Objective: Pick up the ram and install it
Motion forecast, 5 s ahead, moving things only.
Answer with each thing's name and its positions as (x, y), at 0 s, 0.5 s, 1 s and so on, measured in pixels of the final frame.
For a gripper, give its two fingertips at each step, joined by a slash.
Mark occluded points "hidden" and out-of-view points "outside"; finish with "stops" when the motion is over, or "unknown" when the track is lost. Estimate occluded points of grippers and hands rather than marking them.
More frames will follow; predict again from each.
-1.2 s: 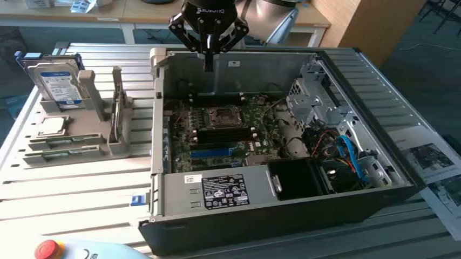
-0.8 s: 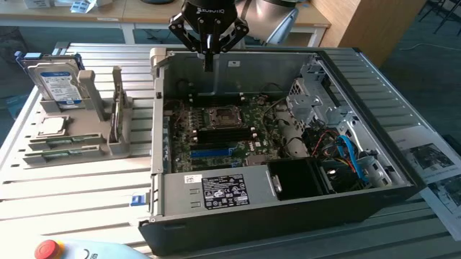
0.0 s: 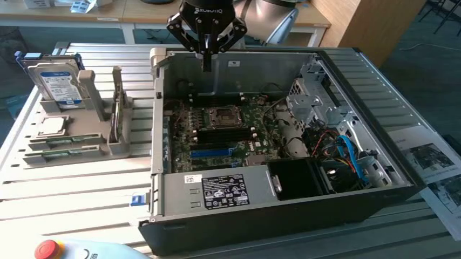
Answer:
gripper: (205, 69)/(204, 69) (202, 69)/(202, 69) (199, 69)/(198, 69) (194, 69)/(194, 69) (189, 69)/(189, 69) (184, 69)/(184, 69) (179, 70)/(178, 69) (172, 70)/(172, 70) (166, 70)/(165, 70) (158, 70)/(158, 70) (152, 70)/(151, 70)

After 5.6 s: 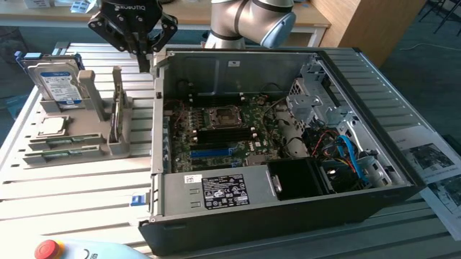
gripper: (143, 70)/(143, 70) (136, 70)/(135, 70) (128, 70)/(128, 70) (120, 71)/(119, 71) (112, 71)/(111, 71) (104, 71)/(103, 71) (96, 71)/(95, 71) (88, 71)/(88, 71) (82, 71)/(81, 71) (75, 72)/(75, 72) (69, 72)/(69, 72)

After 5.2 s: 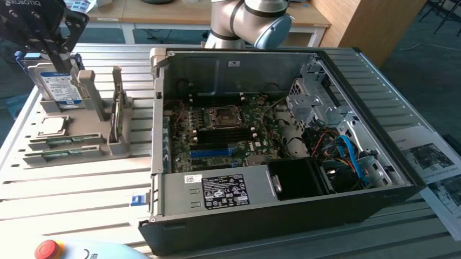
gripper: (66, 72)/(66, 72) (63, 72)/(63, 72) (63, 72)/(62, 72) (58, 72)/(58, 72) (53, 72)/(53, 72) (49, 72)/(49, 72) (46, 72)/(45, 72) (44, 72)/(43, 72) (43, 72)/(43, 72) (41, 72)/(40, 72) (38, 72)/(38, 72)

